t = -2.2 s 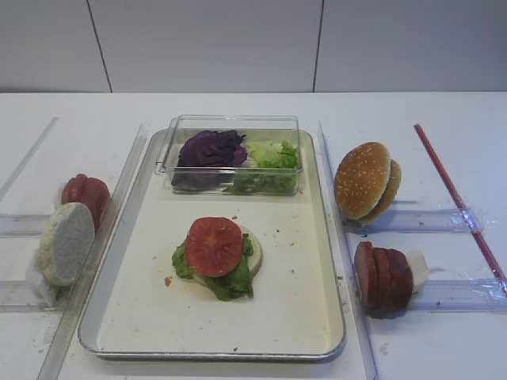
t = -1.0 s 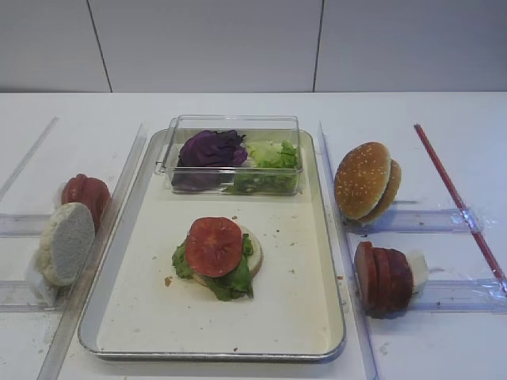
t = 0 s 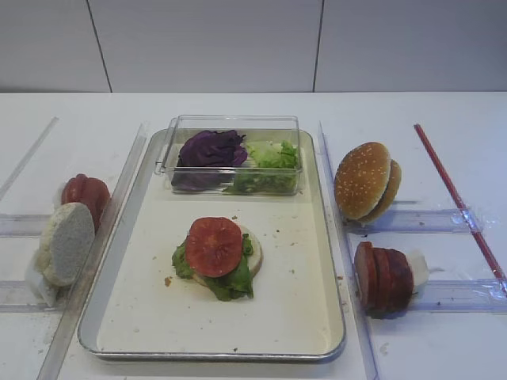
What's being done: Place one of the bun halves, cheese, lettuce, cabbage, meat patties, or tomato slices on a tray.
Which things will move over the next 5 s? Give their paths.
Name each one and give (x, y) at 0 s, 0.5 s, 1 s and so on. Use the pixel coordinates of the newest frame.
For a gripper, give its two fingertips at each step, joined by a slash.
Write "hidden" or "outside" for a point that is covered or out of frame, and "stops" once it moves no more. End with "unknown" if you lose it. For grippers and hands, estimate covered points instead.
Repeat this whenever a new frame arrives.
robot's right gripper: outside outside outside outside (438, 182)/(492, 184) (383, 231)/(442, 233) (371, 245)/(424, 252) (355, 241)/(400, 241) (356, 247)/(399, 243) (350, 260)/(384, 257) (348, 268)/(377, 265)

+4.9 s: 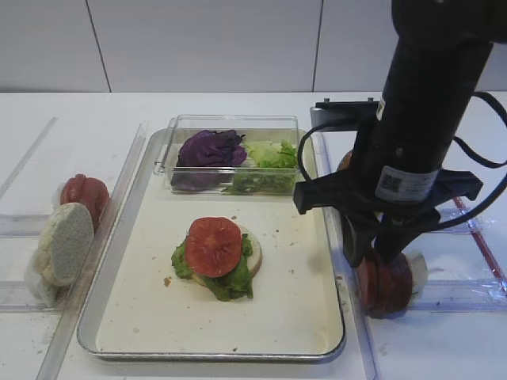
round pink meat slice: (367, 276) (367, 276) (366, 275) (365, 275) (363, 275) (358, 267) (349, 251) (331, 239) (319, 223) (300, 182) (274, 148)
robot's right gripper: (348, 264)/(377, 261) (352, 268)/(369, 265) (361, 266)/(369, 264) (360, 261)/(368, 260) (353, 264)/(360, 263) (350, 261)/(357, 260) (347, 241)/(355, 240) (327, 229)/(335, 228) (322, 210)/(328, 210) (307, 165)/(312, 167) (273, 115)/(277, 120)

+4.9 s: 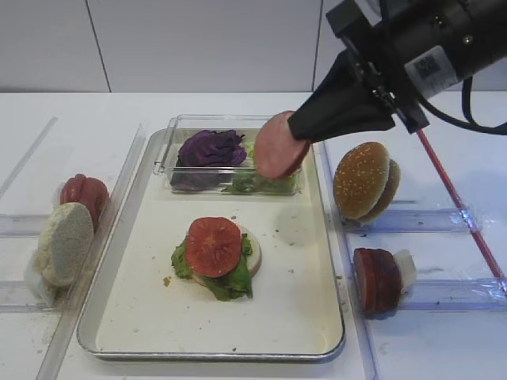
round pink meat slice: (282, 145) (249, 159) (242, 161) (215, 191) (213, 203) (210, 215) (207, 228) (209, 233) (211, 235) (214, 237) (217, 238)
robot's right gripper: (290, 125)/(295, 129) (262, 140)/(265, 145) (257, 142)/(260, 147) (229, 175)/(232, 180) (214, 193)/(217, 198) (216, 207)/(219, 212) (218, 217)/(221, 221) (224, 219)/(227, 223) (226, 226)/(229, 230) (217, 209)/(239, 236) (217, 206)/(241, 237)

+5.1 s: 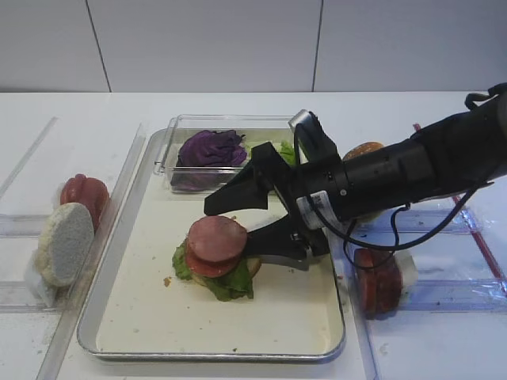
robot's right gripper: (216, 207)/(241, 238) (219, 197)/(245, 226) (223, 198)/(253, 221) (228, 188)/(262, 207) (238, 181)/(275, 197) (282, 167)/(322, 173) (338, 167)/(380, 161) (387, 145)/(433, 137) (470, 96)/outside outside outside

